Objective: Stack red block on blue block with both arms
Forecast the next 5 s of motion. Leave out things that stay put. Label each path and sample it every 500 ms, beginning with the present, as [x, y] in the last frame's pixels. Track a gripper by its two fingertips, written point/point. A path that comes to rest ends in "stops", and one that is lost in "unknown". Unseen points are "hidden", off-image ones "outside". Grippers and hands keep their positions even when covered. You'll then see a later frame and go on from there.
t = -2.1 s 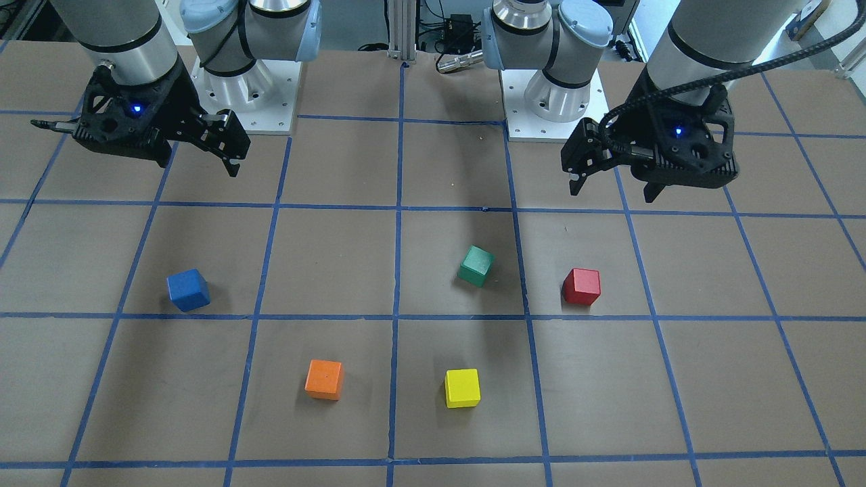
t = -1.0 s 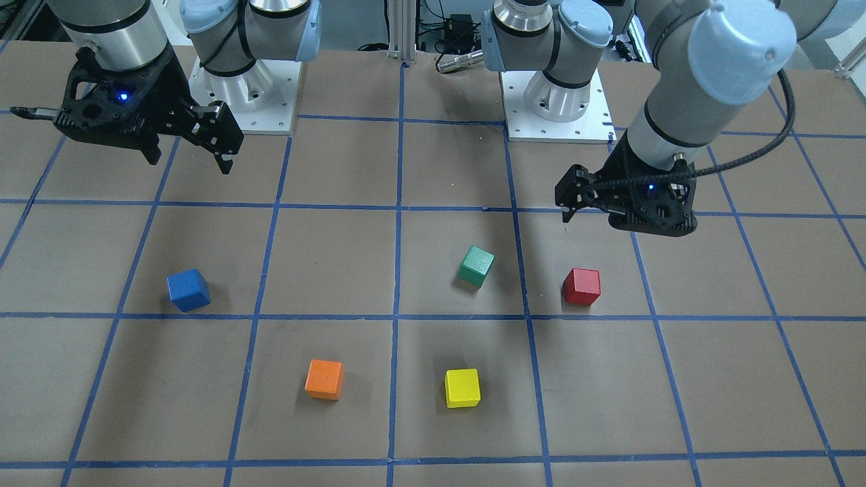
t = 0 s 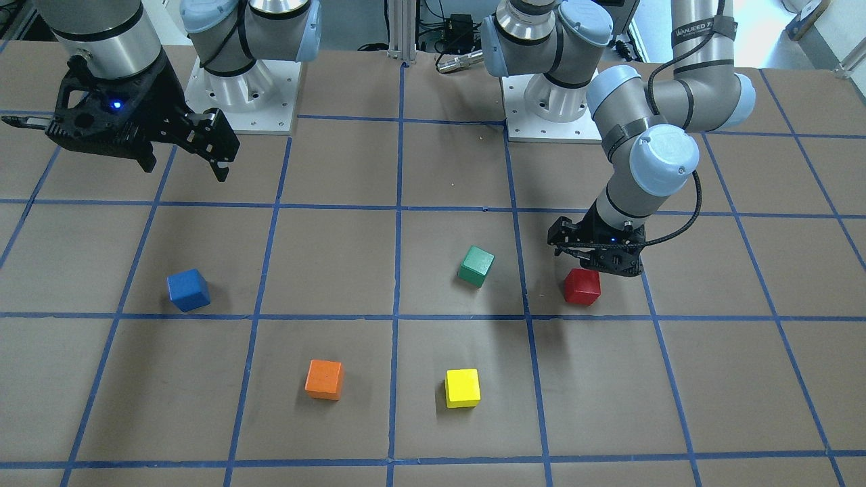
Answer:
red block: [582, 285] [582, 285] [580, 286] [548, 292] [517, 298] [482, 303] [439, 309] [401, 314] stops
robot's left gripper: [605, 260]/[559, 252] [610, 269]/[564, 261] [607, 281]/[563, 273] [605, 289]/[577, 285] [581, 291]/[551, 288] [474, 294]/[444, 294] [422, 301]/[393, 301] [427, 308]/[389, 307] [463, 313]/[412, 310] [563, 285]/[506, 278] [608, 230]/[545, 224]
robot's right gripper: [223, 177]/[156, 169] [223, 177]/[156, 169] [225, 176]/[158, 168] [226, 174]/[159, 166] [225, 174]/[158, 165] [225, 174]/[158, 165] [226, 173]/[159, 164] [226, 173]/[159, 164] [227, 173]/[161, 164] [237, 174]/[171, 167] [270, 179]/[205, 172]

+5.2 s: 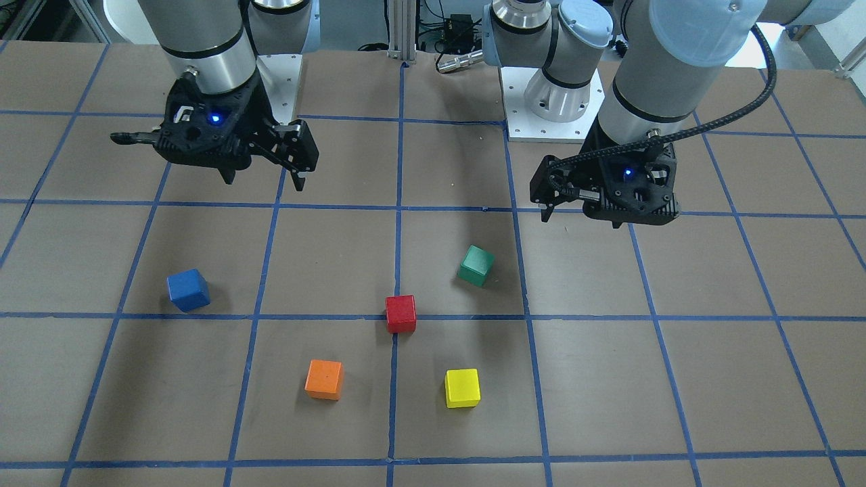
red block: [401, 314] [401, 314] [401, 314] [401, 314] [401, 314] [401, 314] [401, 314] [401, 314] [401, 314] [385, 308] [310, 281]
robot's right gripper: [299, 187]/[235, 181] [343, 220]/[281, 214] [378, 242]/[319, 238] [402, 266]/[345, 264] [421, 291]/[366, 292] [425, 304]/[372, 304] [422, 307]/[371, 307] [422, 315]/[373, 315] [424, 318]/[392, 319] [410, 313]/[380, 313] [334, 283]/[301, 280]

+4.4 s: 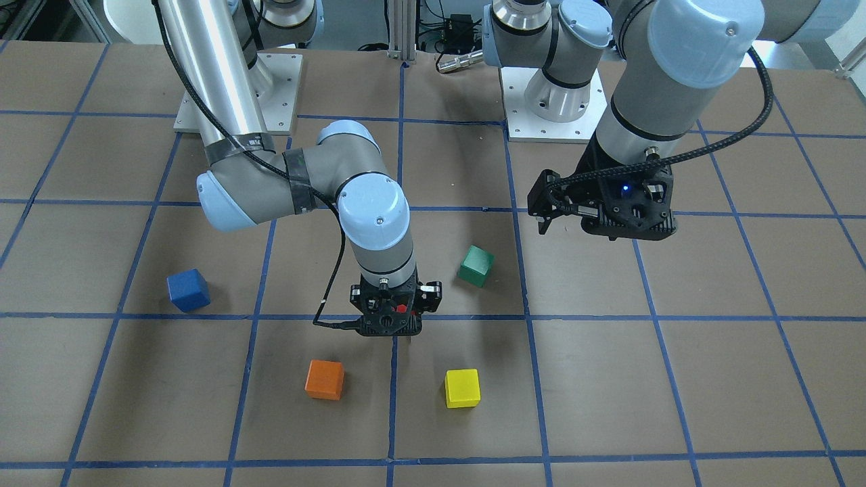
red block: [401, 314] [325, 287] [250, 260] [217, 261] [195, 270] [173, 279] stops
robot's left gripper: [607, 234]/[544, 229] [608, 236]/[545, 231] [613, 235]/[549, 230] [616, 230]/[551, 225] [615, 220]/[549, 215] stops
robot's right gripper: [417, 316]/[387, 317] [350, 289]/[318, 286] [271, 264]/[239, 264] [205, 263]/[173, 269] [193, 271]/[161, 280] [194, 278]/[162, 287] [194, 280]/[162, 289] [193, 282]/[162, 291] [193, 283]/[162, 292] [198, 278]/[155, 291] [185, 270]/[136, 282]

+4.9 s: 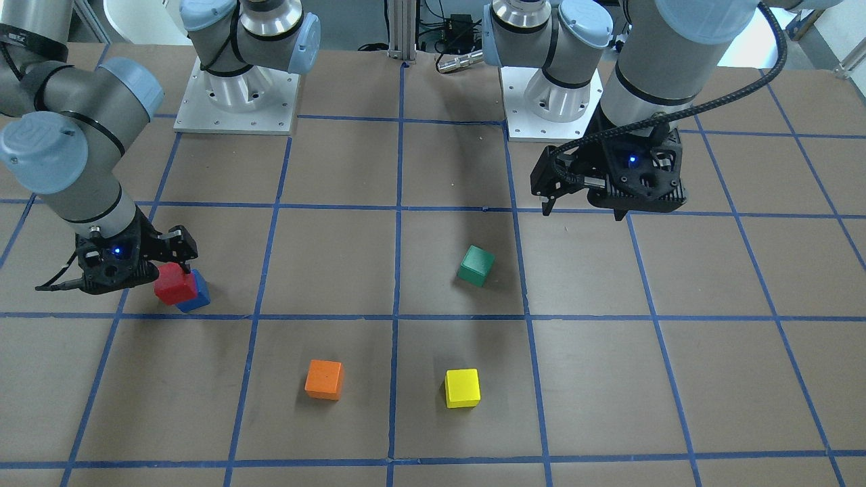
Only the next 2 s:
robot's right gripper: [186, 272]/[139, 284] [179, 232]/[120, 243] [172, 171]/[107, 176] [213, 158]/[148, 156] [242, 161]/[178, 155]

